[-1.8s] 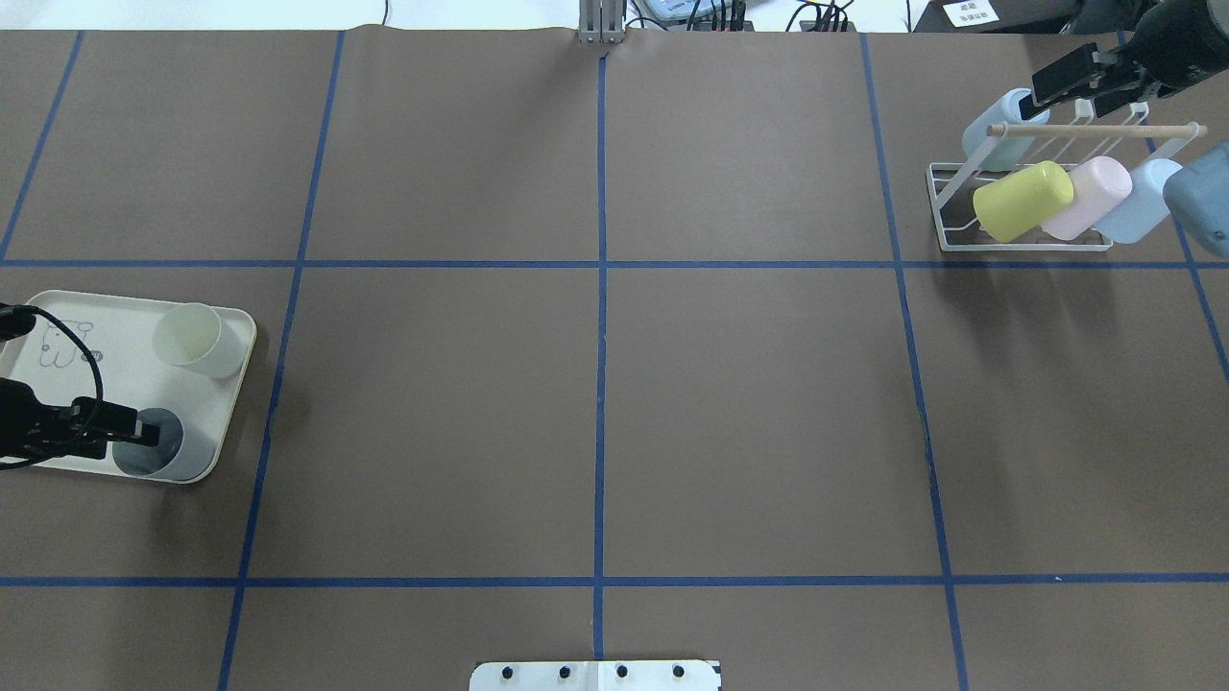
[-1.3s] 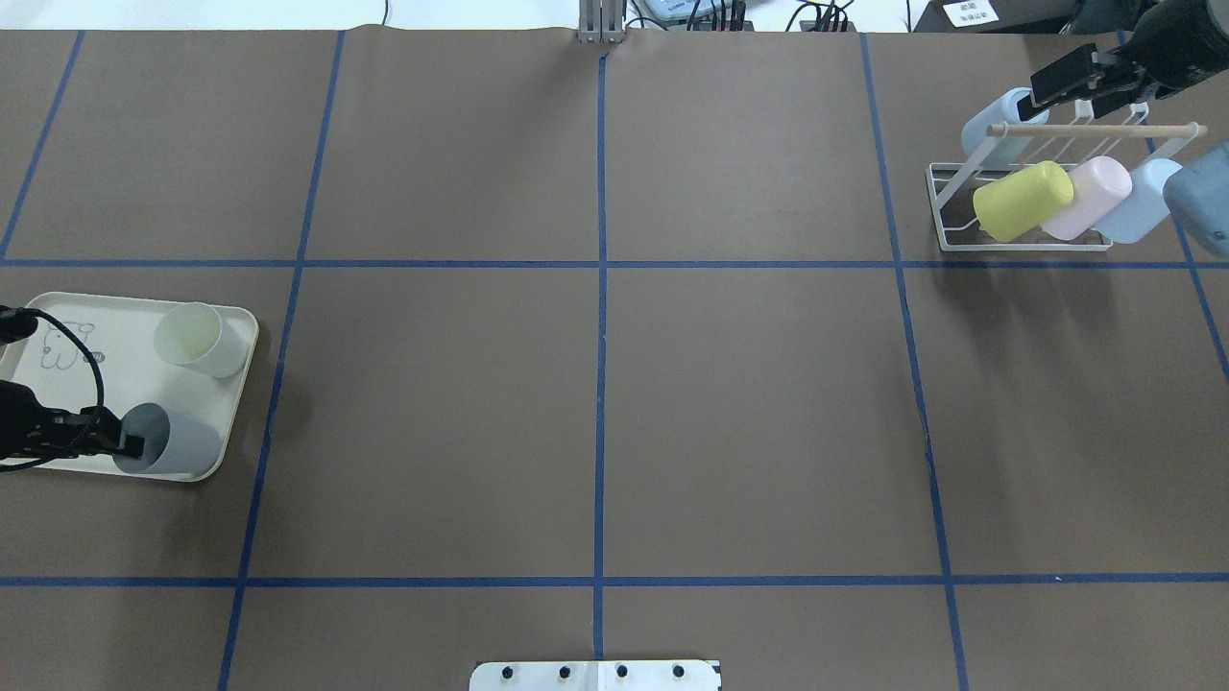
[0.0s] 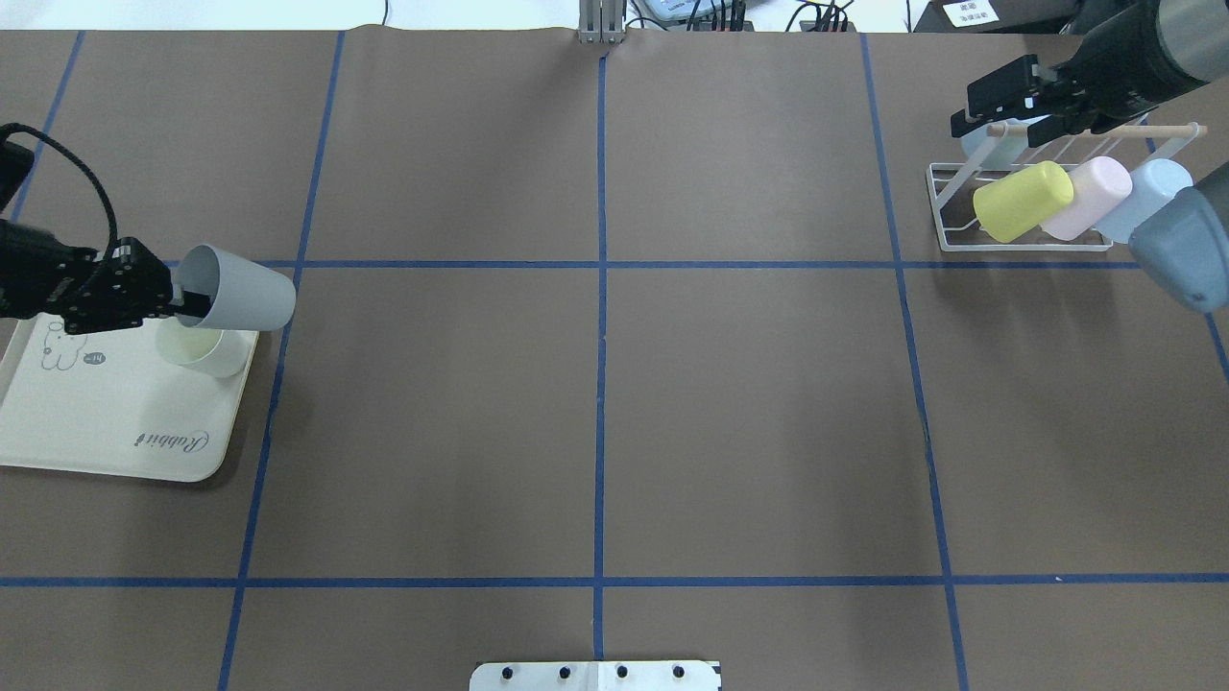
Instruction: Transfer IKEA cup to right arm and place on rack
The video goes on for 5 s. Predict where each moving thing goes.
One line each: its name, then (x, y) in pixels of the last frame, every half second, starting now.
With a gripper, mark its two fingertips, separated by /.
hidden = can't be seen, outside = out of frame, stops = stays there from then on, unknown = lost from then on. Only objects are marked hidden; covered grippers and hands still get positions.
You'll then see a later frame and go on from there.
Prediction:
grey cup: (236, 290) (403, 260) (566, 233) (612, 239) (612, 217) (626, 223) (641, 228) (648, 230) (651, 229) (653, 222) (655, 214)
robot's left gripper: (213, 309)/(214, 307) (409, 275)/(410, 274) (538, 267)/(539, 265) (591, 276)/(591, 274) (596, 255)/(596, 253) (616, 262)/(615, 260) (637, 275)/(636, 272) (640, 275)/(640, 272) (642, 273)/(642, 271) (642, 276)/(636, 258) (613, 308)/(579, 214)
robot's right gripper: (956, 128)/(1026, 137) (875, 126)/(932, 163) (815, 150)/(856, 204) (758, 166)/(786, 224) (701, 162)/(717, 234) (688, 151)/(696, 231) (679, 159)/(687, 240) (679, 165)/(684, 246) (673, 173)/(678, 245) (665, 189)/(670, 246) (672, 174)/(674, 233)

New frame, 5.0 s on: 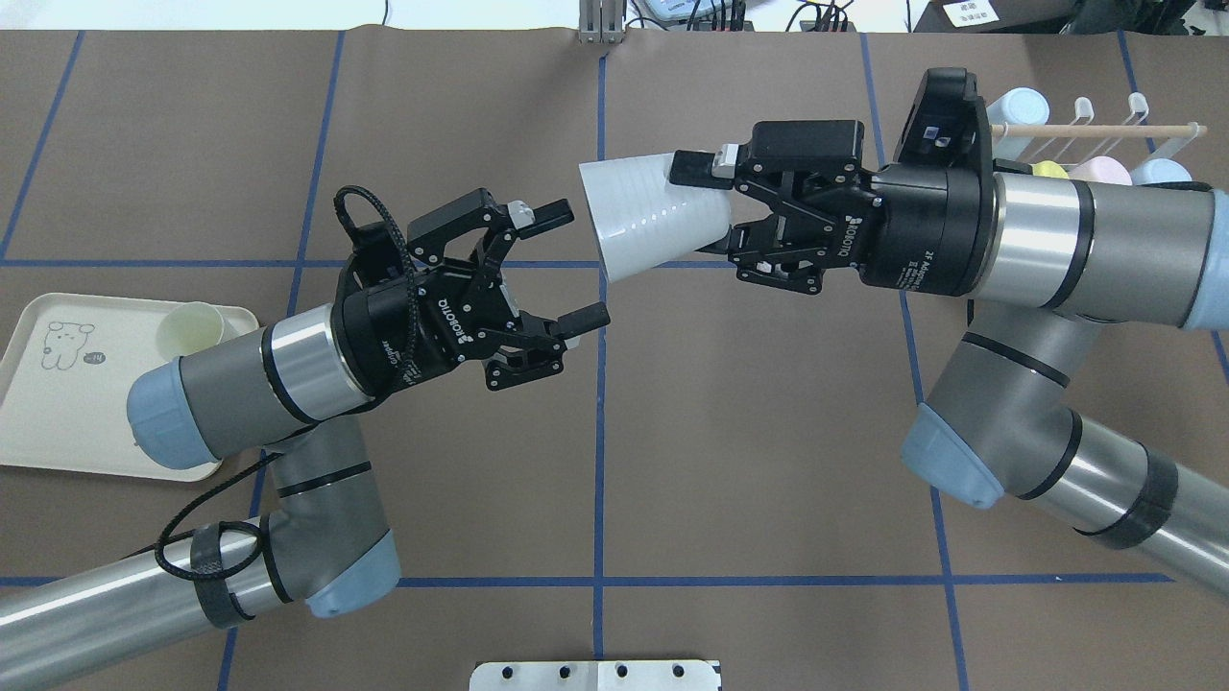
grey cup: (655, 213) (758, 147) (886, 69) (1004, 28) (1101, 25) (1120, 32) (1115, 44) (1104, 60) (1097, 76) (1093, 92) (1084, 110)
robot's left gripper: (607, 306)/(573, 213) (520, 265)/(487, 179) (463, 227)/(439, 146) (456, 226)/(444, 153) (431, 215)/(436, 155) (388, 198)/(401, 146) stops
robot's right gripper: (674, 170)/(676, 229) (759, 104)/(759, 155) (894, 43)/(909, 74) outside outside (1114, 3)/(1162, 5) (1112, 20)/(1161, 22) (1091, 39)/(1139, 41) (1088, 52)/(1136, 54) (1083, 69)/(1130, 70) (1074, 84)/(1125, 85)

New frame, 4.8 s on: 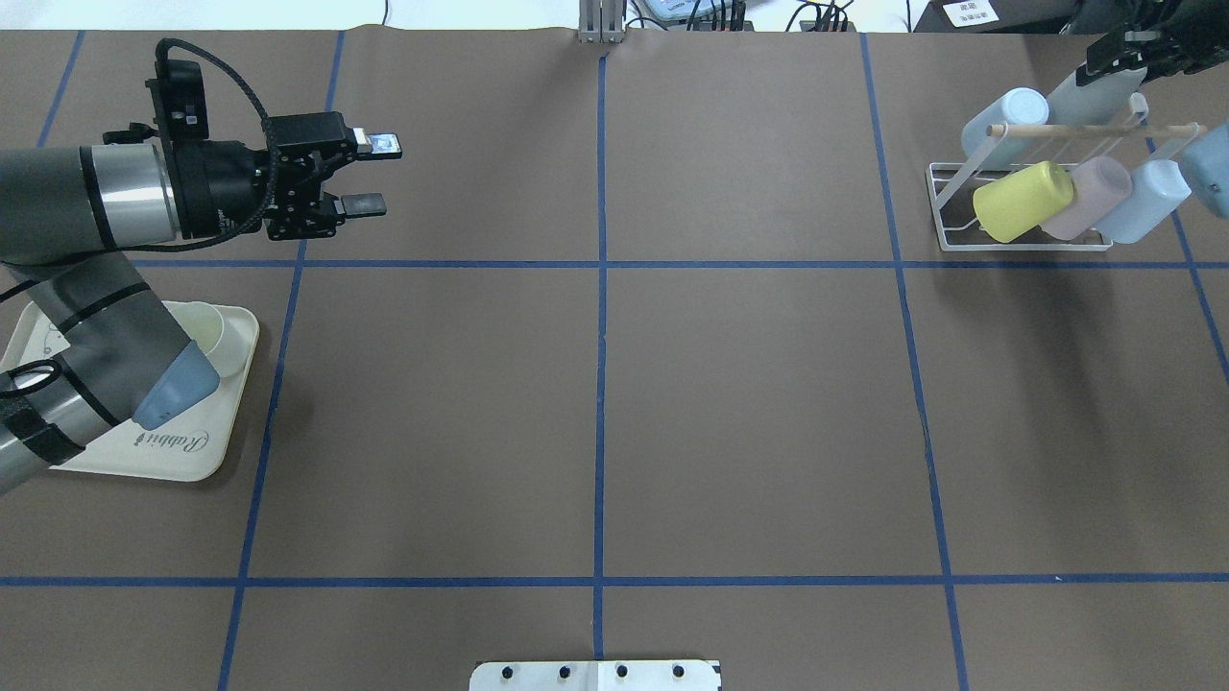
grey cup: (1091, 100) (1077, 122) (1071, 131) stops
cream white cup: (200, 340) (200, 340) (200, 340) (200, 340) (200, 340) (200, 340) (200, 340) (200, 340) (206, 311) (254, 254) (415, 213)
robot's left gripper: (385, 200)/(399, 149) (381, 197)/(396, 145) (279, 176)/(298, 130) (160, 161)/(200, 140) (108, 190)/(169, 184) (101, 274)/(168, 273) (128, 313)/(195, 313) (157, 329)/(198, 329) (177, 313)/(179, 313) (200, 250)/(202, 250) (393, 228)/(395, 227)
robot's right gripper: (1081, 77)/(1129, 78) (1065, 83)/(1132, 83) (1057, 69)/(1124, 69) (1061, 67)/(1126, 71) (1069, 80)/(1134, 85) (1065, 81)/(1128, 91) (1069, 87)/(1132, 98) (1070, 90)/(1133, 101) (1069, 90)/(1131, 101) (1056, 71)/(1117, 92) (972, 70)/(1027, 119)

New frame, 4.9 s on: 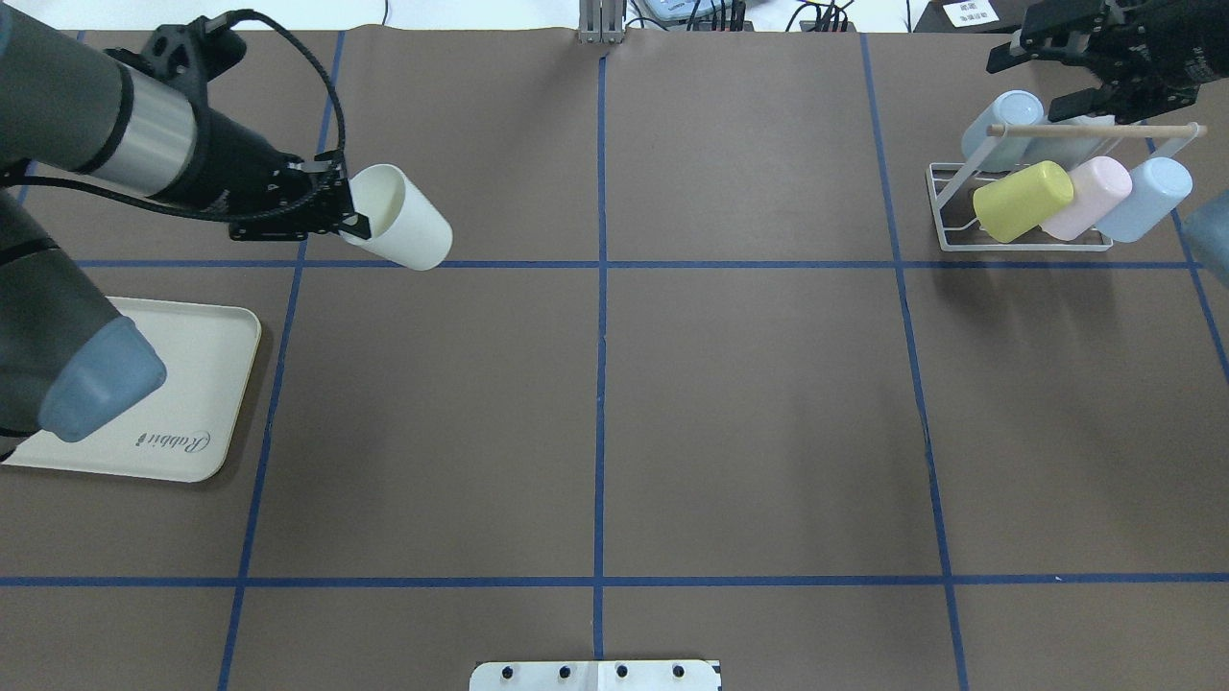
cream white cup: (397, 217) (484, 197) (566, 179) (554, 190) (566, 200) (592, 211) (606, 231) (613, 243) (613, 248) stops
robot's left gripper: (355, 231)/(357, 230) (484, 210)/(485, 208) (548, 216)/(548, 214) (550, 236)/(549, 234) (568, 231)/(567, 228) (592, 254)/(591, 251) (603, 273)/(602, 270) (610, 282)/(609, 279) (610, 285)/(609, 282) (608, 293)/(607, 290) (610, 295)/(609, 293)
robot's right gripper: (996, 64)/(1053, 107) (911, 81)/(950, 146) (830, 135)/(850, 199) (729, 126)/(734, 208) (686, 147)/(686, 231) (668, 156)/(669, 240) (658, 171)/(661, 252) (648, 197)/(654, 273) (644, 207)/(653, 278) stops

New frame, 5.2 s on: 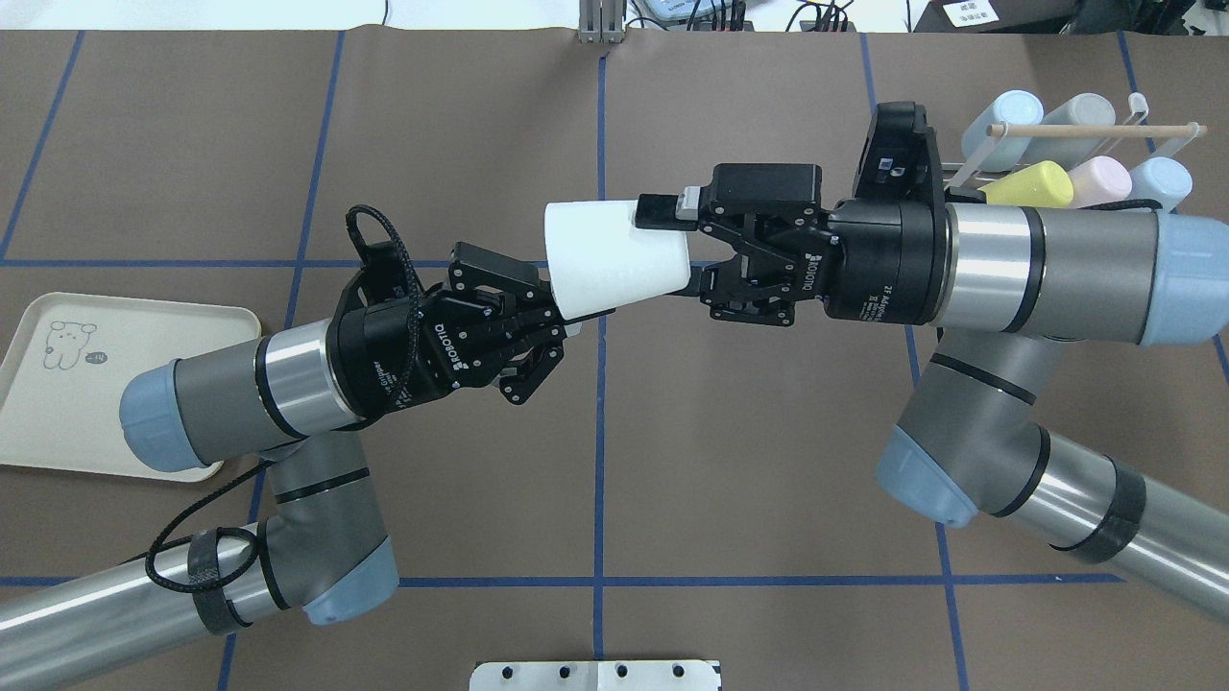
cream white cup: (616, 257) (618, 256) (672, 230) (821, 156) (973, 80) (1076, 40) (1138, 32) (1159, 41) (1180, 49) (1175, 65) (1165, 82)
robot's left gripper: (611, 295)/(611, 292) (615, 306)/(606, 278) (571, 334)/(541, 248) (496, 273)/(473, 198) (347, 189)/(364, 138) (157, 120)/(202, 99) outside/(14, 96) outside outside outside outside
robot's right gripper: (642, 210)/(651, 277) (636, 219)/(644, 272) (666, 201)/(672, 255) (845, 123)/(847, 170) (984, 47)/(1005, 78) (1087, 14)/(1128, 27) outside (1167, 10)/(1214, 11) (1175, 26)/(1223, 27) (1160, 49)/(1208, 50) (1151, 65)/(1199, 66)

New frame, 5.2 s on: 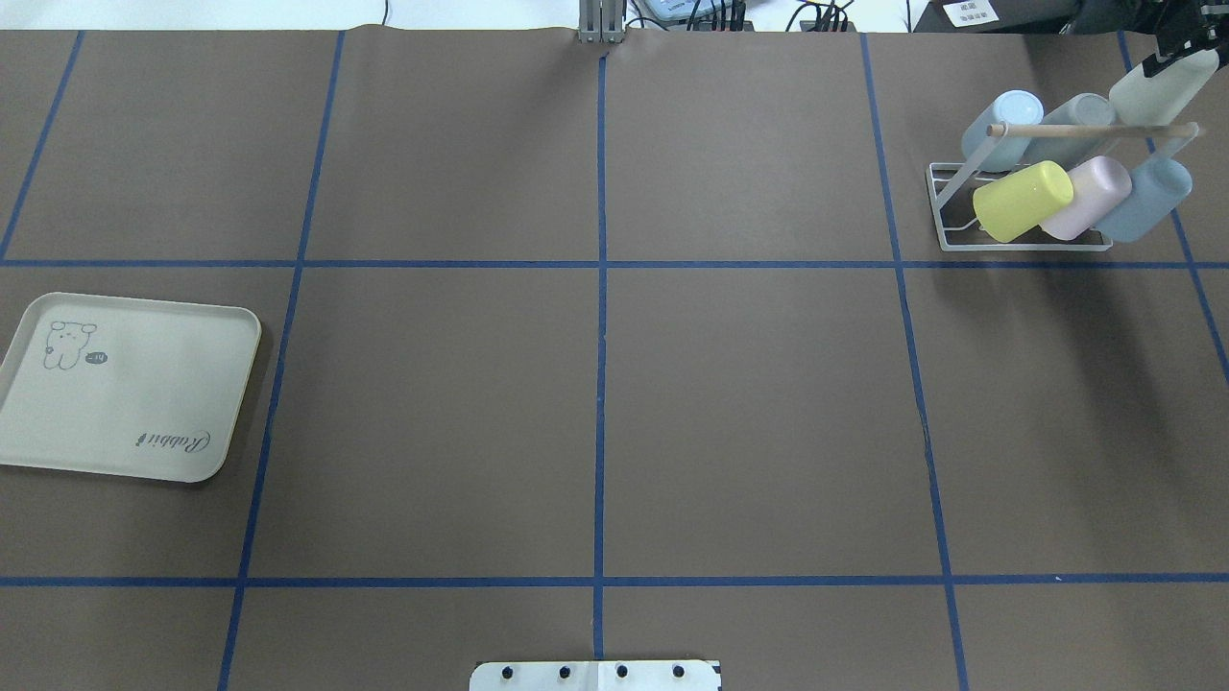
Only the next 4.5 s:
cream white cup: (1162, 88) (1127, 119) (1118, 121) stops
robot's right gripper: (1147, 71)/(1195, 71) (1137, 79)/(1198, 78) (1130, 72)/(1197, 71) (1177, 81)/outside outside outside outside outside outside outside

